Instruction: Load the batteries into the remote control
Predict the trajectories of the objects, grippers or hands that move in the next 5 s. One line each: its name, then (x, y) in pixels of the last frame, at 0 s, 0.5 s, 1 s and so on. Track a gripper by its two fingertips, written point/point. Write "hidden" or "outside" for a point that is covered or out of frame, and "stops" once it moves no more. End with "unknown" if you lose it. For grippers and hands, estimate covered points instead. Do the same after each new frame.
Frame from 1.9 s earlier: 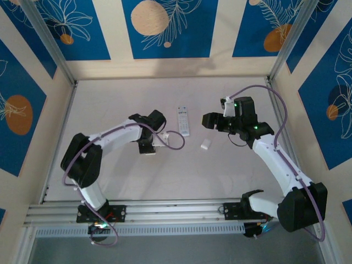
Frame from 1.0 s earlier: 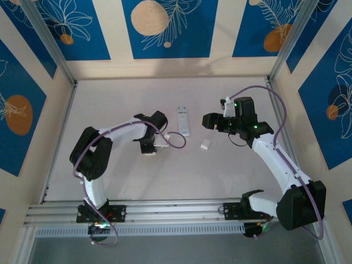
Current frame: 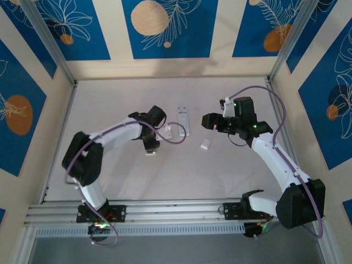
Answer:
robot's left gripper: (153, 141)/(154, 145) (139, 135)/(146, 135) (143, 146)/(146, 146) (145, 149)/(148, 149) (147, 149)/(148, 149) (147, 150)/(148, 150) (142, 149)/(149, 150) (139, 126)/(154, 132) (141, 131)/(151, 151) (142, 134)/(152, 155) (142, 134)/(152, 155)
robot's right gripper: (202, 121)/(213, 123) (194, 124)/(204, 127) (192, 127)/(202, 130) (192, 126)/(202, 129) (192, 126)/(202, 129) (192, 125)/(201, 129) (192, 125)/(202, 129) (201, 125)/(214, 126) (197, 139)/(212, 130) (203, 151)/(212, 138) (204, 149)/(209, 141)

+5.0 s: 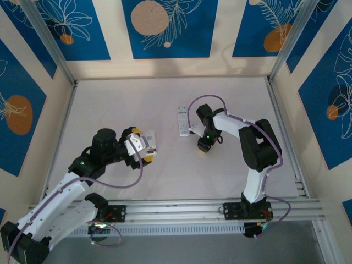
robot's left gripper: (142, 134)/(152, 155) (132, 125)/(148, 141) (104, 117)/(126, 122) (98, 117)/(121, 121) (94, 117)/(118, 121) (94, 118)/(118, 121) (95, 118)/(118, 122) (123, 146)/(134, 144) (138, 158)/(144, 157) (143, 152)/(148, 151) (146, 150)/(148, 150)
robot's right gripper: (204, 149)/(209, 142) (187, 140)/(195, 136) (156, 144)/(165, 142) (148, 148)/(157, 147) (148, 153)/(158, 151) (147, 152)/(158, 151) (144, 150)/(158, 149) (161, 147)/(173, 148) (157, 144)/(164, 145) (156, 147)/(162, 147) (155, 148)/(160, 149)

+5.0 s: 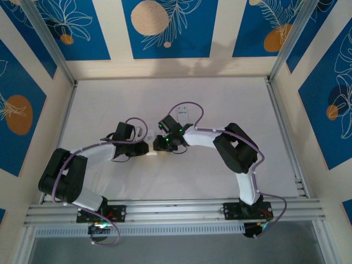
robot's left gripper: (146, 150)/(148, 150) (147, 150)/(147, 150) (146, 150)/(147, 150) (141, 153)/(143, 152) (137, 153)/(141, 151) (139, 145)/(149, 144) (139, 149)/(153, 153) (141, 149)/(152, 153) (142, 145)/(152, 148) (142, 149)/(152, 151) (142, 149)/(153, 150)
robot's right gripper: (155, 148)/(160, 149) (154, 148)/(158, 148) (154, 148)/(157, 148) (152, 149)/(155, 148) (148, 148)/(154, 148) (166, 127)/(174, 129) (174, 131)/(183, 133) (175, 130)/(183, 132) (175, 130)/(186, 133) stops

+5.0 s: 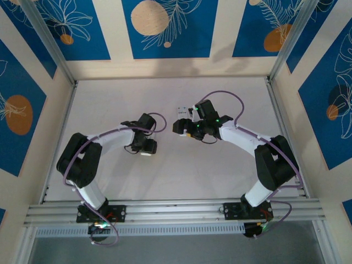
robot's left gripper: (142, 149)/(153, 151) (141, 148)/(153, 149) (139, 147)/(153, 149) (142, 154)/(154, 155) (142, 154)/(152, 155) (141, 148)/(151, 149) (142, 149)/(153, 149) (140, 149)/(151, 150) (138, 150)/(151, 151) (147, 129)/(162, 132) (146, 136)/(157, 138)

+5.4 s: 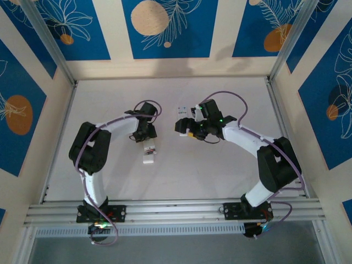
small white battery cover: (149, 159) (150, 160) (150, 160) (152, 160) (155, 159) (158, 158) (159, 157) stops
small dark battery: (151, 152) (159, 152) hidden hidden hidden hidden hidden hidden hidden hidden hidden
robot's left gripper: (143, 139)/(152, 136) (142, 142)/(155, 130) (109, 100)/(130, 98) (101, 108)/(124, 111) (100, 109)/(122, 111) (102, 111)/(123, 113) (104, 112)/(125, 115) stops
robot's right gripper: (176, 129)/(188, 134) (180, 130)/(192, 134) (155, 148)/(172, 153) (140, 156)/(158, 158) (146, 158)/(158, 158) (154, 157)/(164, 154) (155, 146)/(163, 140) (154, 151)/(163, 144) (155, 154)/(164, 146) (154, 153)/(165, 143) (156, 156)/(166, 146)

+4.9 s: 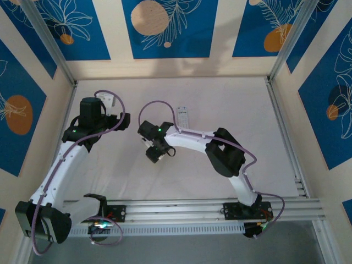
robot's left gripper: (105, 113)/(126, 115) (105, 113)/(126, 115) (105, 113)/(126, 115) (105, 113)/(126, 115) (105, 113)/(126, 116) (118, 121)/(136, 118) (135, 136)/(147, 129) (134, 141)/(144, 134) (133, 141)/(143, 135) (134, 140)/(143, 136) (137, 139)/(145, 135)
robot's right gripper: (155, 157)/(165, 146) (157, 158)/(166, 149) (158, 157)/(165, 149) (159, 152)/(167, 145) (158, 152)/(165, 145) (158, 152)/(165, 146) (159, 153)/(166, 147) (158, 153)/(167, 146) (157, 152)/(167, 144) (161, 141)/(173, 138) (164, 146)/(171, 150)

